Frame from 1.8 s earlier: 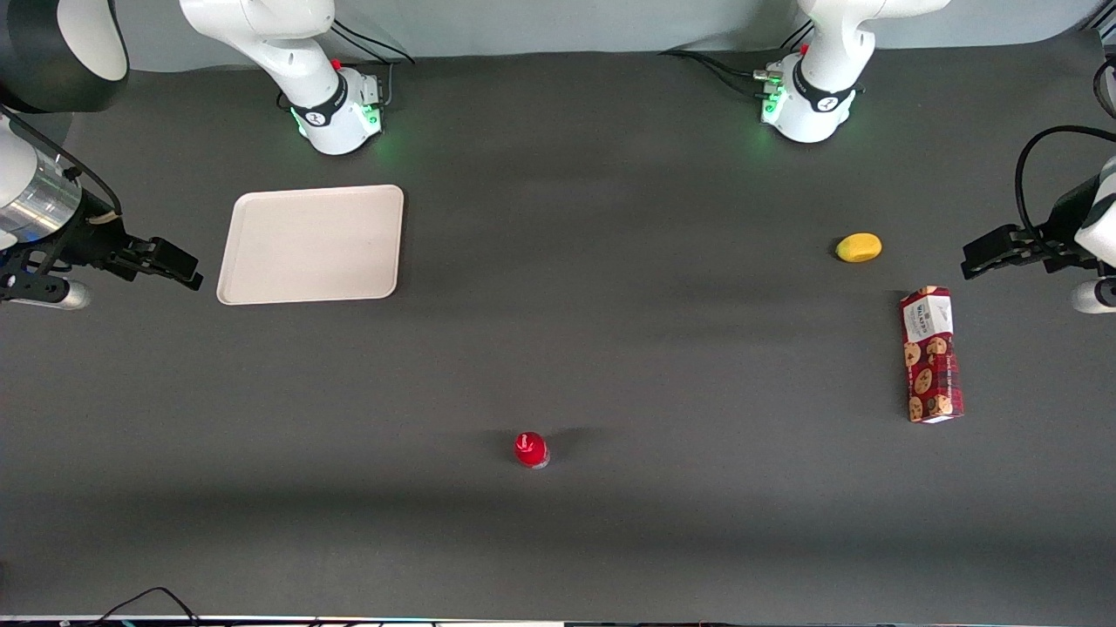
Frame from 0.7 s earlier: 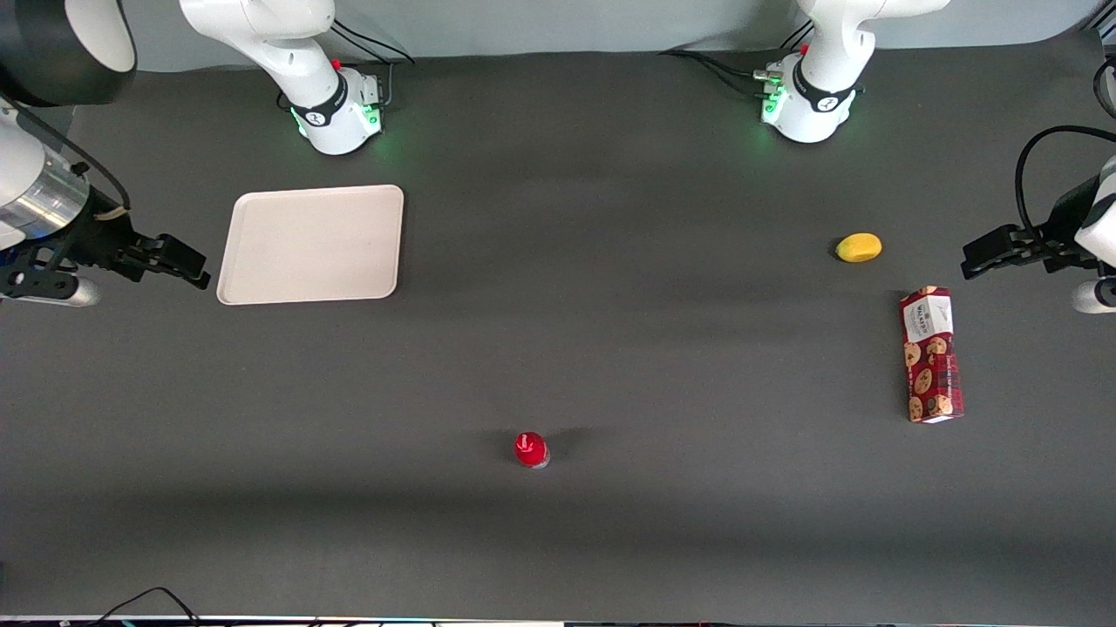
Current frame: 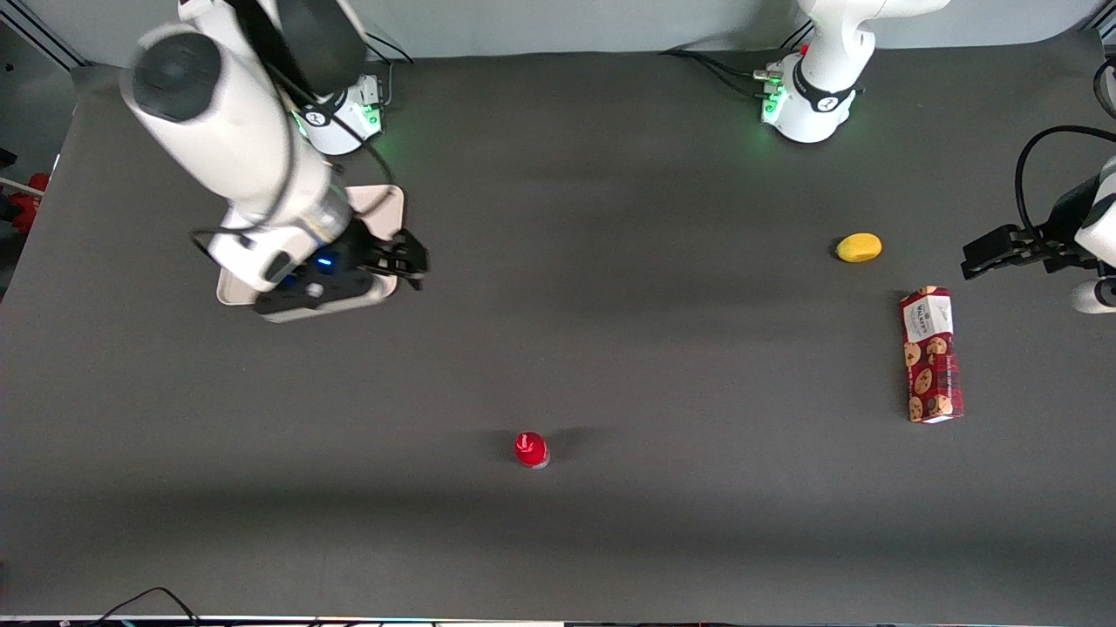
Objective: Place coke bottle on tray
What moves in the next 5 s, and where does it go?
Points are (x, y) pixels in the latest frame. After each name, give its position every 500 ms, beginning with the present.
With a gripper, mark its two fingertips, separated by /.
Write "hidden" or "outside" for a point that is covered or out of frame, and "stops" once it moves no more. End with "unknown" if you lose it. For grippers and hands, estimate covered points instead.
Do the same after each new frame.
red coke bottle: (532, 449) (532, 449) (532, 449) (532, 449) (532, 449) (532, 449) (532, 449) (532, 451) (529, 453) hidden (476, 380)
gripper: (351, 298)/(416, 285) (449, 351)/(510, 340) (487, 396)/(542, 385) (490, 418)/(542, 409) (497, 430)/(549, 421) (503, 433)/(554, 424) (496, 446)/(548, 437) (515, 448)/(546, 441) (516, 459)/(541, 451) (491, 437)/(517, 428) (453, 373)/(484, 361)

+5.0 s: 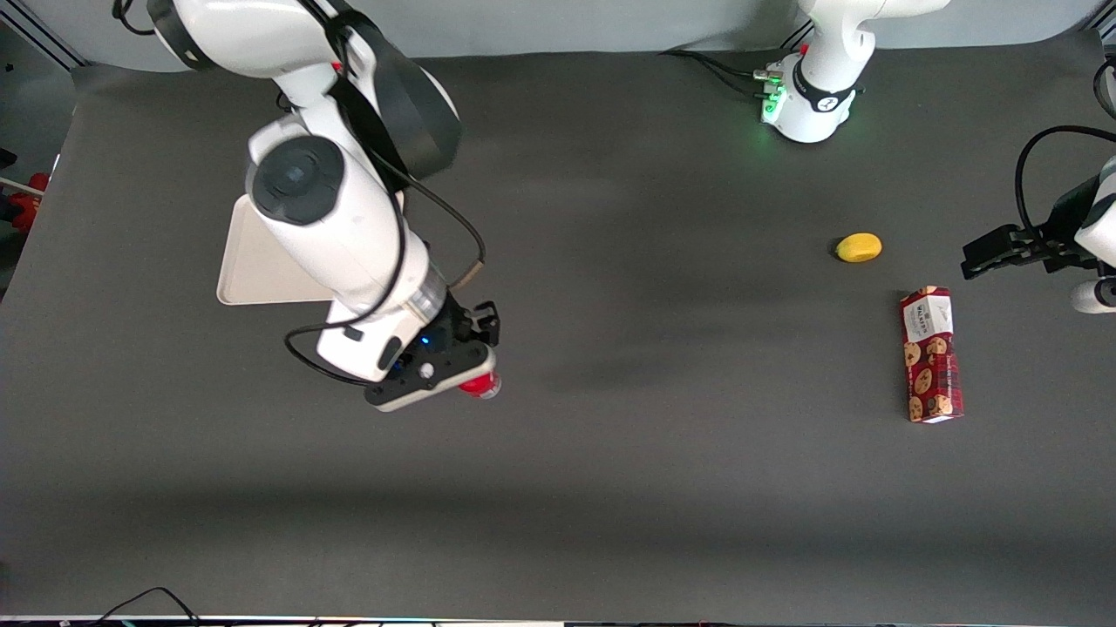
red coke bottle: (476, 380) (386, 387) (284, 355) (229, 317) (202, 283) (204, 264) (213, 258) (217, 250) stops
gripper: (452, 372)/(483, 360) (360, 381)/(391, 369) (251, 353)/(279, 341) (202, 311)/(226, 300) (172, 281)/(194, 272) (178, 256)/(199, 248) (187, 254)/(207, 248) (163, 261)/(204, 247) (108, 280)/(160, 262) (88, 266)/(154, 247) (86, 259)/(156, 241)

